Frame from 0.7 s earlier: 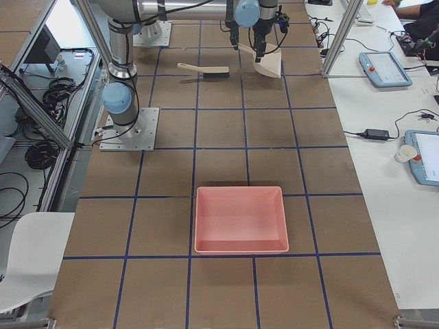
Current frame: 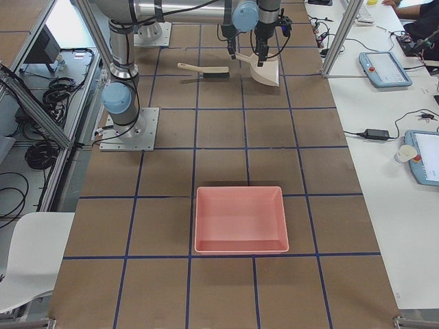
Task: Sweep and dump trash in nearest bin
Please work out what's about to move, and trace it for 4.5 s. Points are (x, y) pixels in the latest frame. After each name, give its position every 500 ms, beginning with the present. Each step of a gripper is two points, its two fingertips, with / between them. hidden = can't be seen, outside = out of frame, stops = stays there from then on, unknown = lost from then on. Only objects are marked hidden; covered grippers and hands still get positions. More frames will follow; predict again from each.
robot's left gripper: (234, 56)/(233, 59) (233, 61)/(233, 65) (236, 54)/(235, 60) (236, 24)/(237, 34) outside outside outside stops
robot's right gripper: (258, 53)/(260, 66) (257, 53)/(260, 66) (256, 55)/(258, 68) (256, 55)/(258, 68) (256, 54)/(258, 68) (256, 54)/(258, 67) (255, 54)/(258, 67) (255, 51)/(257, 64) (252, 40)/(254, 53) (250, 36)/(252, 49)

